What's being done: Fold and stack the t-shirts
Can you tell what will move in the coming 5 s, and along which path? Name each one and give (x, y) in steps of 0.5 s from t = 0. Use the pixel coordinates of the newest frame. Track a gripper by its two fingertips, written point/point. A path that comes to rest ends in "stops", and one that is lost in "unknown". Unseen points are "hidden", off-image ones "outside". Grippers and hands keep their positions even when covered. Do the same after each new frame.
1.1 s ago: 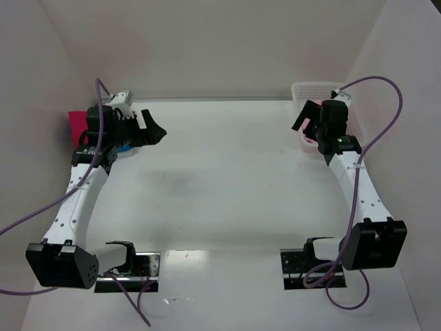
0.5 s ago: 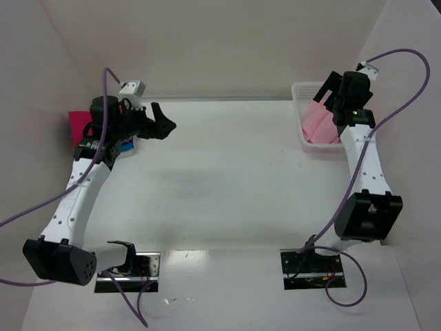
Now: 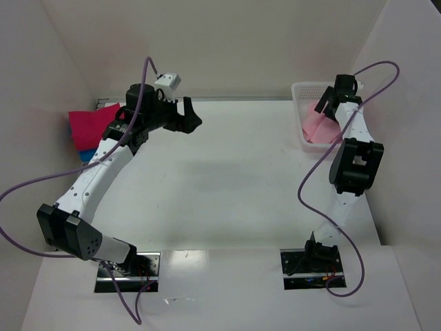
pink t-shirt: (322, 124) (322, 123) (290, 105) (264, 118) (255, 119) (243, 115) (232, 128) (190, 146) (207, 159) (214, 167) (214, 167)
robot's left gripper: (181, 116)/(201, 121) (182, 120)/(202, 126) (223, 101)/(235, 113) (252, 109)/(259, 121) (239, 87)/(239, 87) (198, 61)/(198, 61) (184, 80)/(184, 80) (135, 100)/(135, 100) (203, 78)/(203, 78) (189, 70)/(213, 79) (155, 139)/(178, 136)
robot's right gripper: (322, 113)/(341, 123) (330, 119)/(330, 119) (300, 48)/(300, 48) (265, 80)/(265, 80) (283, 77)/(283, 77) (279, 70)/(279, 70) (273, 87)/(273, 87) (229, 120)/(229, 120) (251, 155)/(256, 156) (248, 144)/(270, 147) (234, 140)/(257, 140)

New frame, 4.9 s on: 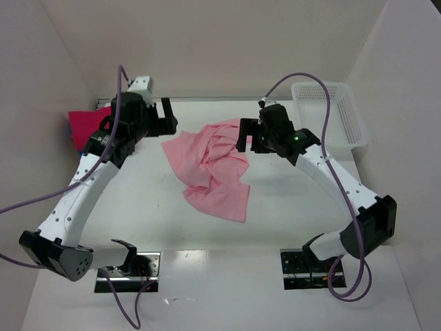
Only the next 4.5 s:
pink t-shirt: (214, 167) (214, 167) (214, 167) (214, 167) (214, 167) (210, 165) (196, 165) stops
robot's left gripper: (153, 123)/(177, 122) (157, 155)/(176, 146) (166, 162)/(181, 152) (170, 161)/(181, 152) (177, 160)/(177, 160) (156, 128)/(156, 128) (143, 124)/(143, 124) (143, 126)/(143, 126) stops
robot's right gripper: (237, 145)/(260, 146) (228, 132)/(250, 131) (229, 132)/(251, 131) (231, 137)/(254, 136) (241, 135)/(263, 136) (248, 137)/(269, 140) (251, 129)/(271, 133) (232, 122)/(251, 125) (217, 135)/(235, 137) (193, 146)/(211, 147)

